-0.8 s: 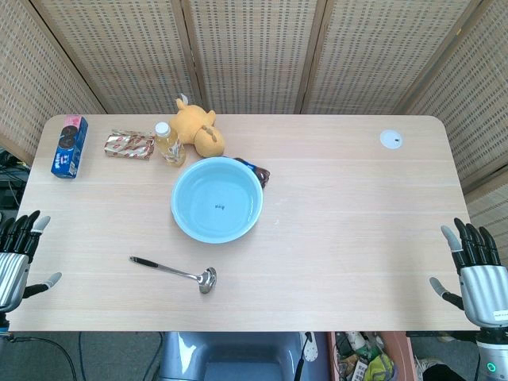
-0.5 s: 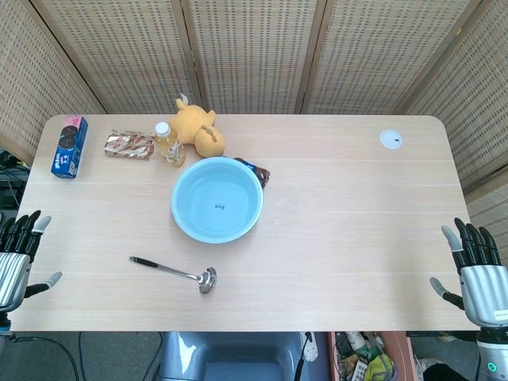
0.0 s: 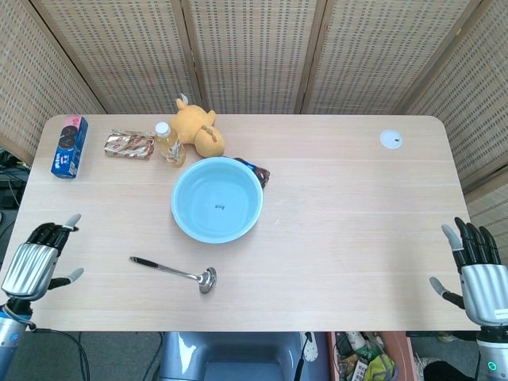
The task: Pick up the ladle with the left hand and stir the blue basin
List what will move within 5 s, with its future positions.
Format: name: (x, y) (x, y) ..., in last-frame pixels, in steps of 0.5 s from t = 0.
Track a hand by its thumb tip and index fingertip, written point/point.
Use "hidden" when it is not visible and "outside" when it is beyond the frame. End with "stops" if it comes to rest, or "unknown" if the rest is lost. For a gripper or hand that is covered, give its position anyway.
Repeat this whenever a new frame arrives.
steel ladle with black handle: (179, 273) (179, 273) (179, 273) (179, 273) (179, 273) (179, 273) (177, 276) (178, 263) (182, 228) (189, 209) (196, 195)
left robot hand: (83, 270)/(79, 215) (109, 274)/(117, 236) (132, 276)/(144, 249) (143, 271)/(152, 254) (149, 271)/(160, 256) (151, 270)/(160, 257) (149, 268)/(156, 257) (147, 258)/(153, 246) (145, 221)/(150, 210) (156, 202)/(162, 189) (168, 187)/(175, 173)
right robot hand: (431, 278)/(443, 225) (429, 277)/(440, 224) (428, 278)/(438, 225) (427, 279)/(437, 225) (428, 279)/(438, 225) (427, 279)/(437, 225) (427, 279)/(437, 225) (426, 279)/(437, 225) (428, 279)/(437, 225) (435, 274)/(448, 220) (441, 270)/(456, 216)

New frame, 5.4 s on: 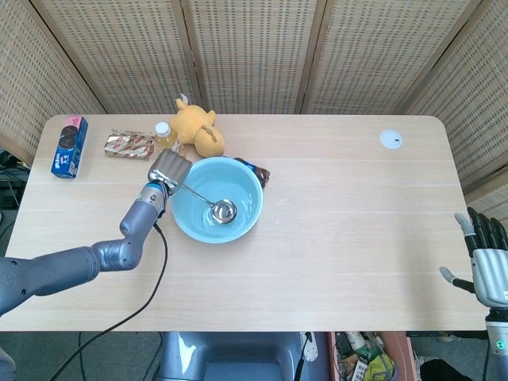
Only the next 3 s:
steel ladle with black handle: (199, 197) (200, 196) (202, 192) (201, 185) (198, 188) (195, 191) (193, 192)
left robot hand: (178, 188)/(184, 177) (183, 189)/(190, 179) (184, 187)/(190, 177) (175, 180)/(181, 169) (170, 182)/(176, 170) (165, 184)/(172, 171) (163, 185)/(169, 171)

